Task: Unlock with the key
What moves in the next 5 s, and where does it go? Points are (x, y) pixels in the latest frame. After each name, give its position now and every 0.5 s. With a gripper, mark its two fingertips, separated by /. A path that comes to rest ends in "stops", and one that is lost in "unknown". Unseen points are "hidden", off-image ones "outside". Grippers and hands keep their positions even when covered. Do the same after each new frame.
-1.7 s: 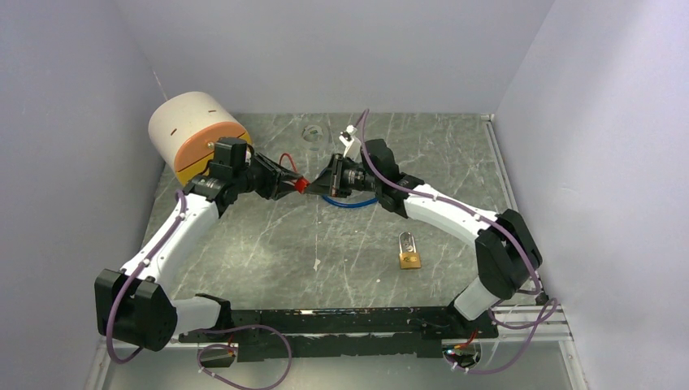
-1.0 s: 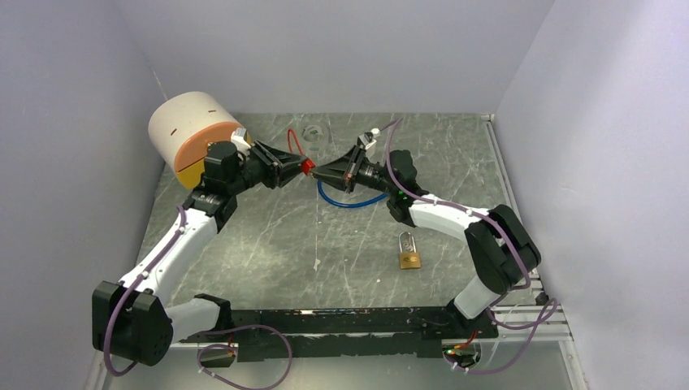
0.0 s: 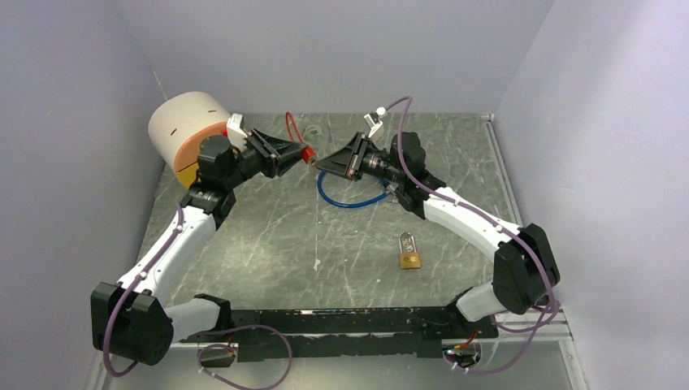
red cable lock: (299, 141) (298, 140) (297, 134) (297, 120) (297, 118) (292, 117) (297, 126) (302, 132) (304, 138) (304, 140) (305, 151)
robot's left gripper: (304, 152)/(305, 145) (304, 153)/(305, 146) (302, 151)/(303, 144) (302, 133)/(302, 128) (302, 131)/(303, 126) (291, 131)/(297, 133) (294, 140)/(299, 144) (290, 146)/(305, 156) (293, 155)/(307, 166) (302, 160)/(307, 165) (298, 167)/(304, 175)
robot's right gripper: (316, 163)/(317, 164) (315, 162)/(316, 163) (312, 160)/(312, 160) (313, 145)/(313, 145) (350, 137)/(345, 148) (307, 123)/(324, 118) (288, 133)/(305, 129) (293, 133)/(294, 133) (295, 135)/(296, 135) (295, 141)/(296, 141) (297, 143)/(312, 139)

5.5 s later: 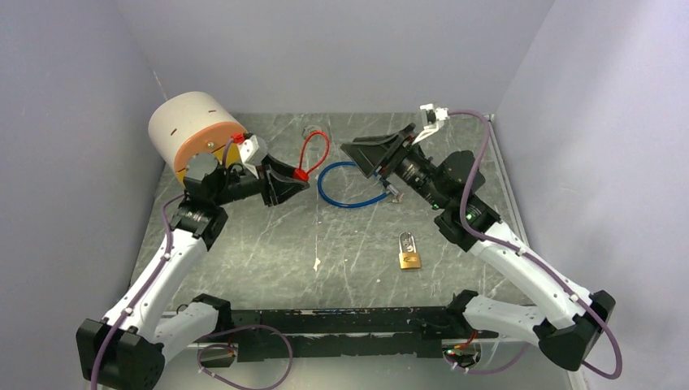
red cable lock: (311, 157) (319, 156) (315, 151) (318, 155) (322, 159) (324, 167) (311, 180) (280, 194) (265, 204) stops
robot's left gripper: (304, 174)/(308, 183) (313, 176)/(314, 184) (313, 170)/(314, 178) (316, 172)/(316, 181) (319, 177)/(317, 185) (313, 184)/(314, 192) (292, 198)/(299, 201) (263, 211)/(273, 211) (253, 227)/(266, 225) (248, 224)/(273, 218) (259, 204)/(280, 198)
robot's right gripper: (342, 144)/(353, 139) (314, 156)/(320, 151) (333, 157)/(341, 151) (309, 150)/(314, 145) (307, 141)/(307, 141) (339, 133)/(340, 133) (345, 173)/(366, 155) (358, 153)/(386, 137) (369, 166)/(395, 168) (399, 205)/(413, 209) (404, 236)/(412, 238)

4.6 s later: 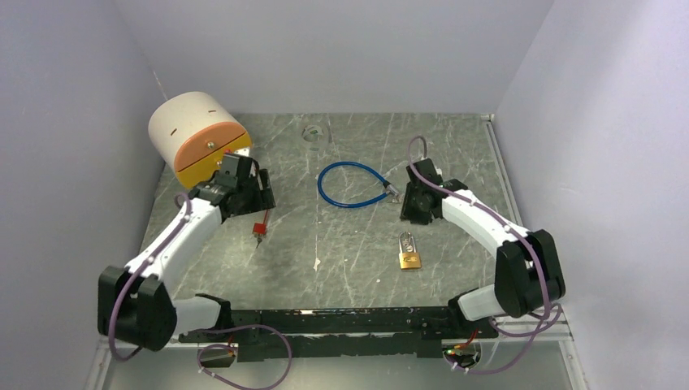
small silver keys on a ring: (407, 243) (407, 245) (407, 229) (375, 198) (335, 180) (331, 178) stops
robot's left gripper: (249, 210)/(273, 204) (263, 207)/(282, 202) (268, 199)/(287, 193) (298, 186)/(313, 185) (324, 186)/(329, 187) (327, 182)/(329, 183) (324, 182)/(326, 185) (326, 182)/(327, 183) (326, 181)/(326, 181) stops
robot's right gripper: (403, 218)/(411, 220) (405, 237)/(409, 238) (407, 233)/(408, 233) (377, 185)/(377, 185) (333, 171)/(333, 171) (326, 169)/(326, 169) (327, 168)/(327, 168) (326, 174)/(326, 174) (326, 174)/(331, 172) (334, 171)/(338, 169) (330, 174)/(330, 174)

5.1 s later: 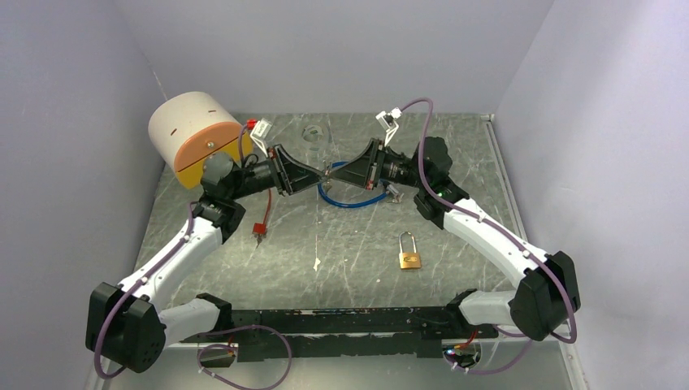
small silver keys on a ring: (326, 181) (328, 178) (327, 190) (325, 203) (324, 204) (323, 205) (324, 207) stops
robot's left gripper: (326, 175)/(327, 176) (310, 160)/(321, 165) (323, 167)/(327, 170) (322, 182)/(325, 186) (322, 183)/(326, 187) (322, 185)/(324, 187) (323, 186)/(326, 189) (324, 188)/(324, 188) (324, 191)/(325, 192) stops
robot's right gripper: (330, 174)/(330, 173) (333, 175)/(333, 175) (326, 187)/(326, 187) (327, 194)/(327, 194) (325, 197)/(325, 197) (323, 195)/(323, 195) (323, 199)/(323, 199) (325, 203)/(325, 203) (325, 204)/(325, 204) (324, 206)/(325, 206) (323, 200)/(327, 191)

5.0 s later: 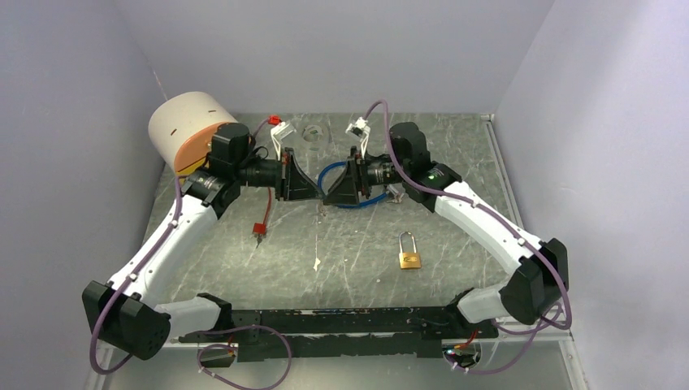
brass padlock: (409, 254) (409, 254) (409, 254) (409, 254) (409, 254) (409, 254) (409, 254) (409, 254) (409, 254) (405, 255) (386, 257)
small silver keys on a ring: (321, 210) (321, 202) (321, 193) (327, 186) (363, 181) (399, 176) hidden (450, 204) hidden hidden hidden
robot's left gripper: (323, 194)/(323, 194) (322, 181)/(322, 181) (321, 172)/(321, 172) (320, 170)/(320, 170) (315, 166)/(319, 170) (284, 169)/(307, 168) (337, 213)/(363, 214) (377, 243)/(406, 246) (391, 244)/(421, 248) (396, 253)/(421, 258) (375, 256)/(393, 258)
robot's right gripper: (323, 201)/(328, 192) (322, 189)/(323, 186) (322, 186)/(322, 183) (322, 184)/(322, 183) (323, 184)/(323, 184) (382, 162)/(382, 162) (445, 175)/(445, 175) (475, 187)/(475, 187) (477, 196)/(477, 196) (478, 201)/(478, 201) (470, 200)/(471, 200)

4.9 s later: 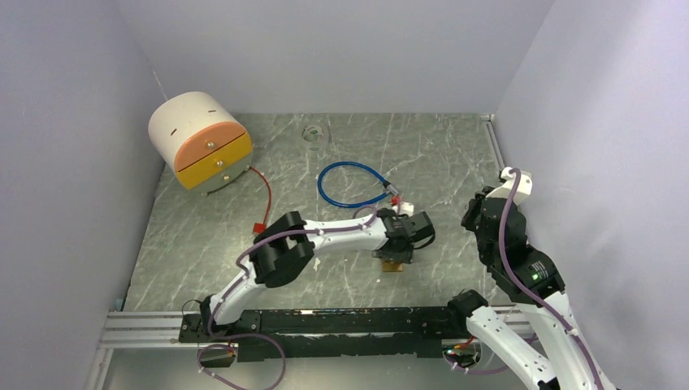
brass padlock: (392, 257) (346, 258) (341, 258) (339, 253) (343, 244) (348, 236) (352, 228) stops
small silver keys on a ring: hidden (433, 222) (412, 228) (391, 239) (382, 243) (372, 247) (364, 251) (365, 250) (366, 248) (363, 243) (362, 240)
robot's left gripper: (381, 256)/(399, 259) (329, 259)/(352, 257) (333, 262)/(350, 258) (329, 252)/(345, 245) (342, 236)/(358, 227) (349, 234)/(364, 224) (348, 234)/(363, 223) (350, 232)/(364, 221) stops
robot's right gripper: (473, 200)/(473, 200) (433, 214)/(433, 214) (421, 218)/(421, 218) (389, 234)/(389, 234) (366, 250)/(366, 250) (365, 251)/(365, 251) (365, 245)/(366, 245) (366, 244)/(366, 244) (367, 242)/(367, 242) (364, 238)/(364, 238) (362, 232)/(362, 233)

